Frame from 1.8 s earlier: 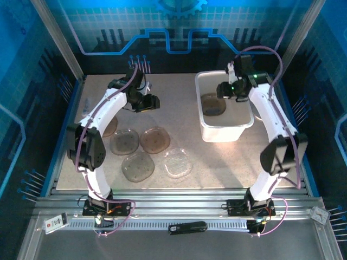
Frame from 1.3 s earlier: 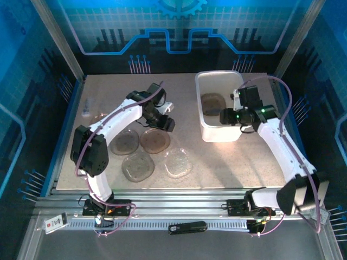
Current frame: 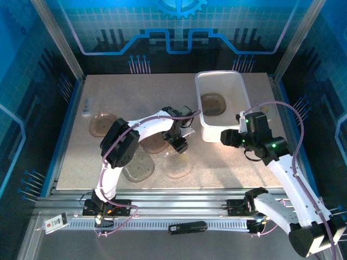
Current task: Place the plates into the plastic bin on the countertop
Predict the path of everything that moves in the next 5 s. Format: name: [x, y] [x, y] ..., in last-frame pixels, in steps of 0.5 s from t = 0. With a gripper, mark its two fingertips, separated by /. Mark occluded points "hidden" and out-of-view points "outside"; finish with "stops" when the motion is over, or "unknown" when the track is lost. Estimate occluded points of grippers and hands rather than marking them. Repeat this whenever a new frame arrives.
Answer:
clear plastic plate: [178, 163] [178, 163] [182, 161] [184, 160] [184, 154] [181, 142] [184, 130] [188, 123] [192, 123] [194, 123] [195, 120]
robot's left gripper: [175, 145]/[181, 152] [175, 146]/[180, 151] [176, 147]/[179, 150] [177, 148]/[178, 149] [174, 144]/[175, 144] [164, 132]/[164, 132] [164, 114]/[164, 114] [173, 116]/[173, 116] [176, 115]/[176, 115] [177, 115]/[177, 115] [177, 108]/[183, 111]
robot's right gripper: [223, 135]/[235, 136] [223, 136]/[234, 136] [223, 135]/[234, 136] [224, 135]/[235, 136] [224, 135]/[235, 135] [219, 137]/[229, 137] [210, 124]/[220, 123] [206, 123]/[215, 122] [209, 122]/[214, 121] [210, 122]/[211, 122] [212, 120]/[213, 120]

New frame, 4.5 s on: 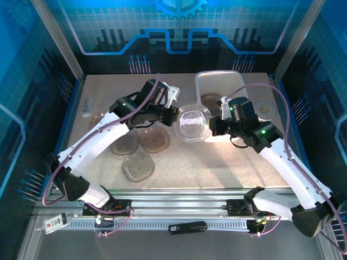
clear plastic plate: [194, 123] [195, 120] [208, 101] [215, 90] [215, 92] [214, 96] [213, 100] [213, 102] stops
robot's left gripper: [177, 115]/[177, 115] [177, 108]/[183, 111] [166, 95]/[177, 99] [162, 91]/[173, 92] [165, 88]/[175, 88] [166, 87]/[175, 87] [167, 87]/[176, 87] [167, 88]/[176, 88] [167, 89]/[176, 89] [163, 95]/[173, 95] [151, 114]/[161, 115]
robot's right gripper: [210, 122]/[211, 122] [212, 120]/[213, 120] [224, 106]/[225, 106] [233, 90]/[234, 90] [232, 91]/[232, 91] [229, 91]/[229, 92] [227, 95]/[227, 95] [225, 99]/[226, 99] [222, 100]/[228, 100] [219, 97]/[229, 97] [220, 95]/[231, 94]

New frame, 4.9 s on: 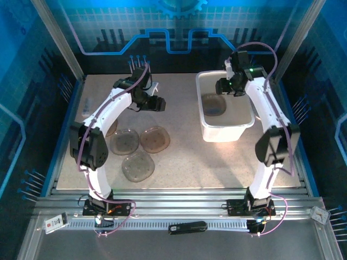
pinkish brown translucent plate: [155, 140] [155, 140] [156, 138] [157, 137] [157, 135] [161, 131] [166, 127] [169, 108] [182, 110] [184, 112] [186, 113]
robot's left gripper: [153, 108]/[163, 109] [143, 118]/[153, 119] [143, 125]/[153, 126] [144, 133]/[152, 134] [145, 133]/[149, 133] [154, 135]/[154, 135] [153, 130]/[153, 130] [153, 111]/[153, 111] [165, 112]/[165, 112] [167, 114]/[168, 114] [169, 115]/[169, 115]
robot's right gripper: [219, 91]/[230, 90] [218, 123]/[229, 122] [220, 131]/[232, 131] [220, 133]/[232, 134] [220, 135]/[232, 135] [221, 135]/[232, 135] [220, 135]/[231, 135] [209, 126]/[219, 126] [204, 117]/[212, 117] [202, 114]/[208, 114] [203, 115]/[203, 115]

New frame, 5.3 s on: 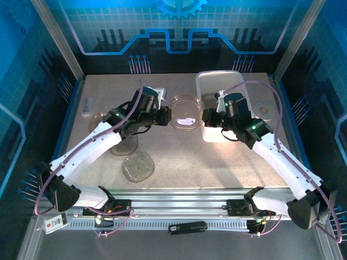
pinkish brown translucent plate: [186, 112] [193, 105] [209, 90] [217, 90] [216, 94] [216, 95] [215, 96] [215, 97] [215, 98] [214, 101] [214, 102]
robot's left gripper: [169, 114]/[170, 114] [160, 105]/[173, 107] [156, 88]/[168, 88] [162, 80]/[173, 79] [163, 84]/[173, 82] [163, 86]/[174, 84] [163, 86]/[174, 85] stops
robot's right gripper: [203, 114]/[203, 114] [207, 110]/[208, 110] [227, 86]/[227, 87] [232, 90]/[232, 90] [229, 93]/[230, 93] [228, 93]/[229, 93] [228, 93]/[228, 93] [227, 93]/[228, 93] [227, 93]/[227, 93] [225, 97]/[225, 97] [224, 97]/[226, 97]

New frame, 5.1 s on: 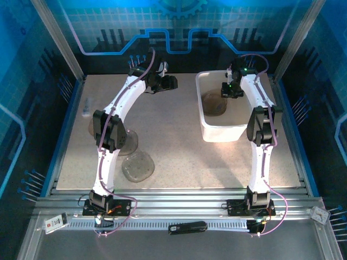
clear plastic plate: [214, 104] [214, 104] [214, 104] [214, 104] [211, 103] [209, 103] [206, 103] stops
pinkish brown translucent plate: [214, 102] [214, 103] [214, 103] [214, 103] [211, 103] [209, 102] [206, 102] stops
white plastic bin: [224, 106] [224, 106] [224, 106] [224, 106] [220, 105] [216, 105] [213, 105] stops
robot's left gripper: [165, 88]/[175, 86] [165, 89]/[176, 87] [180, 94]/[190, 94] [188, 96]/[199, 96] [189, 98]/[201, 98] [150, 105]/[163, 102] [136, 116]/[148, 113] [121, 132]/[133, 126] [117, 153]/[129, 146] [116, 169]/[127, 162] [119, 170]/[130, 164]
robot's right gripper: [223, 97]/[227, 97] [221, 96]/[229, 96] [225, 80]/[236, 81] [250, 107]/[261, 112] [243, 106]/[252, 111] [231, 111]/[239, 113] [228, 112]/[233, 113] [228, 105]/[240, 106] [221, 99]/[235, 98] [216, 102]/[228, 101] [214, 106]/[227, 105]

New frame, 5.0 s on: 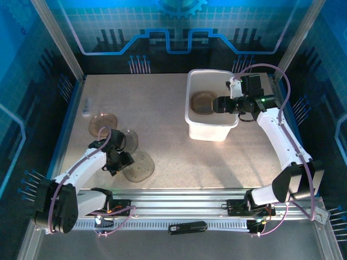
grey translucent plate: [138, 166] [139, 166] [143, 165] [146, 162] [149, 150] [152, 141] [156, 133] [164, 122] [175, 115] [182, 111] [187, 108]
robot's left gripper: [119, 170]/[130, 164] [123, 171]/[131, 167] [128, 170]/[131, 169] [131, 166]/[132, 165] [134, 152]/[134, 152] [138, 137]/[138, 137] [139, 132]/[140, 132] [148, 119]/[148, 119] [160, 112]/[160, 112] [168, 107]/[168, 107] [166, 105]/[172, 105]
robot's right gripper: [214, 106]/[227, 105] [214, 108]/[226, 107] [212, 109]/[224, 109] [208, 107]/[220, 106] [213, 108]/[225, 107] [215, 105]/[226, 105] [215, 104]/[225, 105] [204, 107]/[213, 107] [196, 107]/[204, 106] [197, 108]/[201, 108] [200, 107]/[201, 107]

